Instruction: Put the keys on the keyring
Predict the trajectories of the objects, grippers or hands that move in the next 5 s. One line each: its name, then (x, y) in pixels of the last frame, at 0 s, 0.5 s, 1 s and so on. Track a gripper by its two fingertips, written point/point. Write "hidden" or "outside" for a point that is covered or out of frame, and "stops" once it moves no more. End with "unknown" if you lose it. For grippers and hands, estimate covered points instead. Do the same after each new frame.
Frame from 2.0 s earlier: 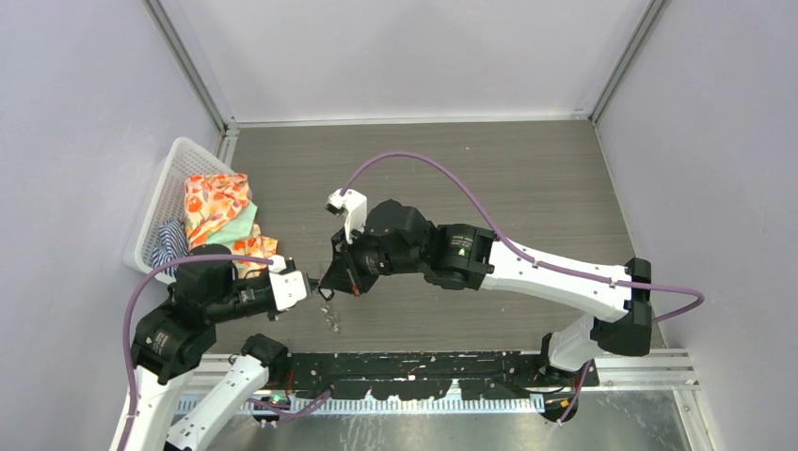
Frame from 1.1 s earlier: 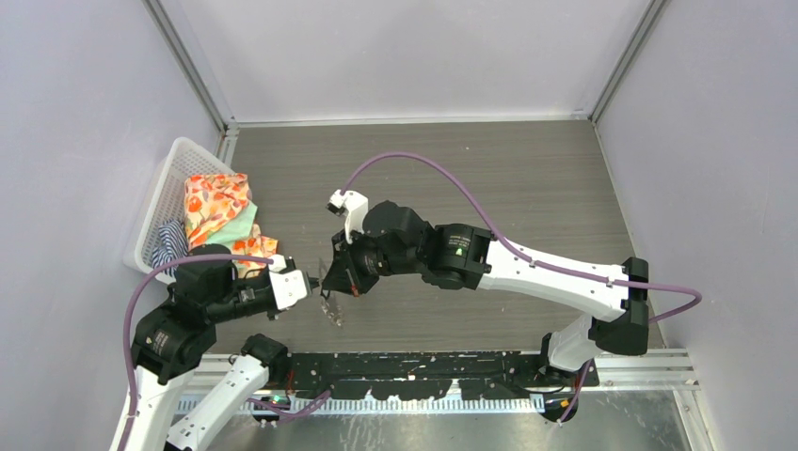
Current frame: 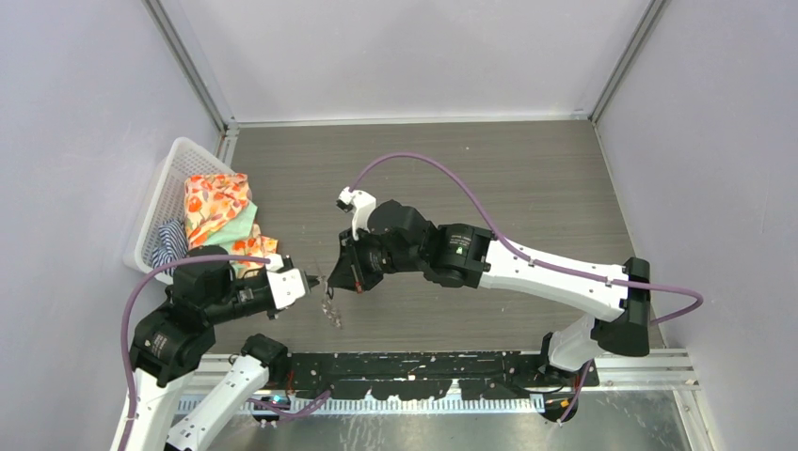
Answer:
metal plate with keyrings: (329, 297) (330, 295) (343, 293) (350, 298) (352, 299) (354, 300) (356, 301) (358, 307) (362, 301) (363, 292) (370, 303)
key with black tag: (329, 290) (333, 288) (346, 283) (356, 292) (358, 291) (359, 289) (360, 286) (361, 282) (364, 285) (369, 286) (368, 294)
robot's left gripper: (319, 279)/(320, 280) (323, 277)/(324, 278) (334, 277)/(335, 278) (342, 280)/(343, 281) (344, 275)/(345, 276) (346, 273)/(346, 274) (347, 273)/(347, 274) (347, 270)/(347, 271) (347, 269)/(347, 270) (345, 261)/(347, 280) (352, 262)/(353, 278)
robot's right gripper: (333, 280)/(333, 280) (334, 280)/(334, 280) (348, 275)/(358, 263) (357, 272)/(360, 248) (347, 273)/(347, 260) (345, 274)/(344, 264) (344, 272)/(344, 264) (345, 269)/(345, 263) (346, 265)/(346, 265) (358, 270)/(358, 270) (359, 278)/(359, 278)

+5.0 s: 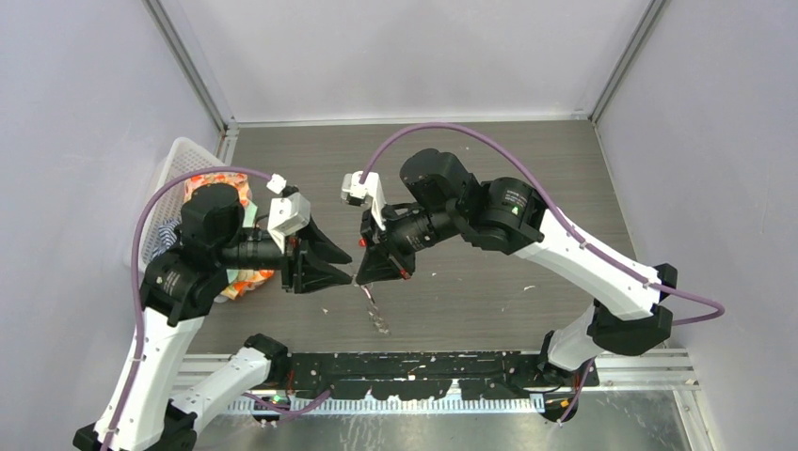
metal plate with keyrings: (370, 303) (369, 302) (362, 302) (355, 302) (356, 298) stops
key with black tag: (368, 294) (364, 293) (363, 291) (362, 289) (362, 285) stops
robot's left gripper: (352, 260)/(353, 277) (352, 273)/(352, 277) (351, 278)/(351, 280) (348, 276)/(348, 278) (349, 271)/(349, 272) stops
robot's right gripper: (359, 279)/(359, 279) (354, 280)/(354, 280) (353, 281)/(353, 281) (353, 274)/(355, 265) (368, 271)/(373, 256) (359, 269)/(362, 261) (357, 266)/(358, 265) (360, 274)/(360, 272) (368, 269)/(373, 250) (359, 266)/(361, 246) (353, 266)/(353, 260)

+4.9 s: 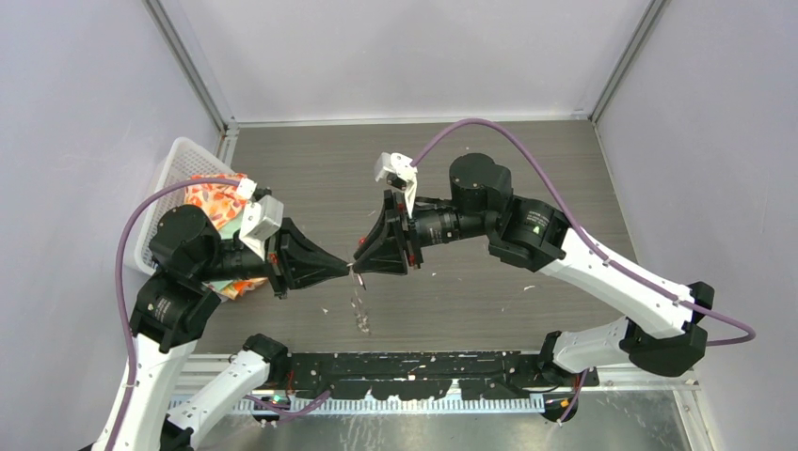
metal plate with keyrings: (359, 297) (360, 298) (363, 300) (368, 304) (359, 310) (349, 303) (354, 289) (358, 275) (363, 261) stops
key with black tag: (362, 280) (368, 279) (370, 289) (369, 294) (364, 296) (361, 297) (364, 283) (368, 268) (371, 254) (370, 248) (367, 247)
robot's left gripper: (349, 265)/(349, 266) (348, 264)/(349, 280) (351, 264)/(351, 285) (352, 268)/(351, 279) (350, 275)/(350, 284) (349, 281)/(347, 294) (348, 280)/(348, 281) (353, 259)/(353, 260) (358, 234)/(358, 235) (355, 231)/(355, 232) (355, 227)/(355, 229)
robot's right gripper: (353, 267)/(354, 258) (357, 267)/(357, 267) (360, 273)/(360, 273) (357, 280)/(357, 280) (354, 283)/(354, 283) (350, 281)/(350, 281) (349, 282)/(349, 282) (372, 267)/(377, 251) (368, 241)/(370, 233) (367, 242)/(368, 239) (370, 252)/(370, 252)

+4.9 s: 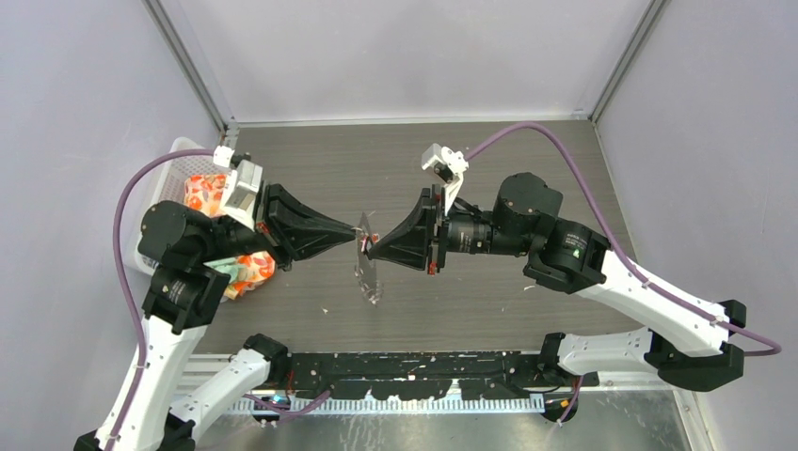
metal plate with keyrings: (365, 259) (358, 263) (358, 270) (362, 268) (367, 279) (378, 284) (382, 285) (384, 285) (387, 286) (374, 294) (376, 290)
key with black tag: (368, 247) (365, 248) (365, 252) (367, 253) (372, 264) (374, 271) (373, 273) (373, 274) (373, 274) (382, 285) (381, 283)
robot's left gripper: (355, 228)/(355, 229) (352, 228)/(352, 229) (351, 231)/(351, 233) (353, 231)/(353, 232) (357, 241)/(355, 270) (362, 251)/(361, 262) (359, 262)/(358, 265) (359, 261)/(358, 270) (359, 264)/(358, 268) (361, 263)/(361, 264) (361, 261)/(360, 262)
robot's right gripper: (370, 250)/(370, 250) (374, 250)/(379, 235) (367, 231)/(371, 212) (355, 230)/(355, 230) (366, 242)/(366, 242) (361, 259)/(361, 259) (362, 261)/(362, 261) (361, 263)/(361, 263) (360, 265)/(360, 265) (365, 269)/(368, 256) (383, 262)/(385, 248)

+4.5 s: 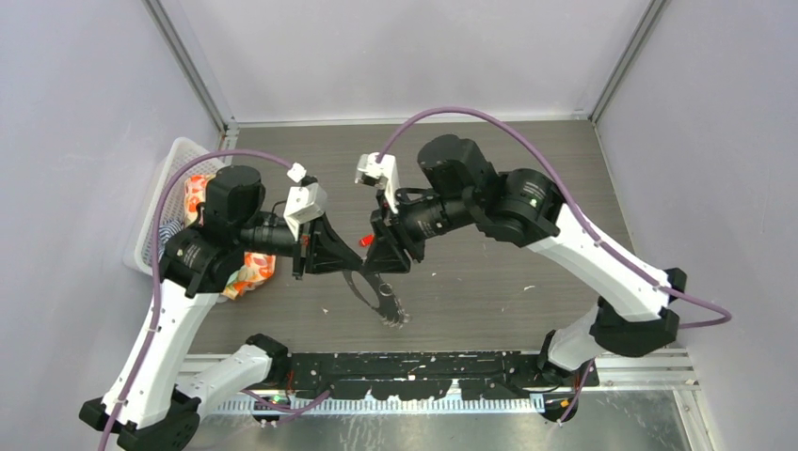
metal plate with keyrings: (374, 294) (376, 290) (377, 289) (373, 291) (385, 280) (367, 295) (366, 293) (382, 291) (367, 298) (362, 301) (369, 298)
key with black tag: (382, 285) (381, 283) (381, 282) (383, 283) (390, 271) (388, 275) (387, 279) (385, 281) stops
robot's right gripper: (364, 269)/(368, 256) (383, 262)/(386, 248) (368, 262)/(369, 248) (365, 259)/(365, 259) (375, 260)/(375, 260) (372, 267)/(372, 267) (370, 270)/(370, 270) (368, 272)/(368, 272) (368, 274)/(368, 274) (367, 277)/(367, 277) (375, 276)/(379, 263)

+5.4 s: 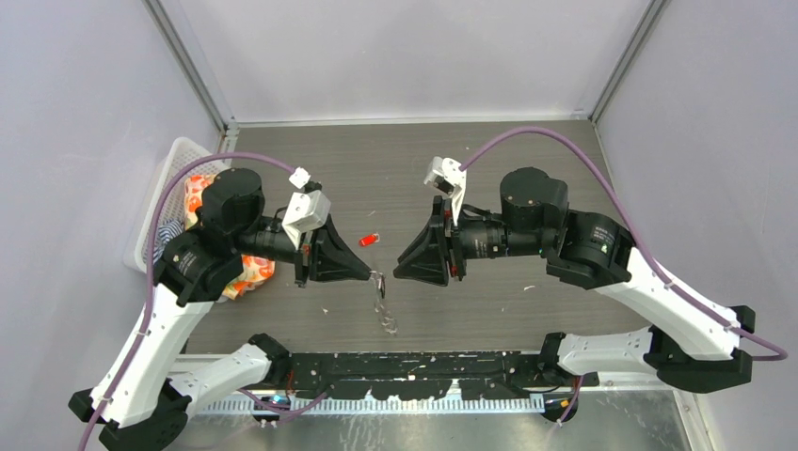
robot's right gripper: (394, 270)/(397, 260) (381, 271)/(383, 260) (379, 272)/(379, 270) (381, 275)/(382, 274) (383, 280)/(387, 267) (374, 267)/(377, 256) (375, 265)/(375, 265) (375, 270)/(375, 270) (372, 276)/(372, 276) (368, 279)/(368, 279) (393, 281)/(396, 263)

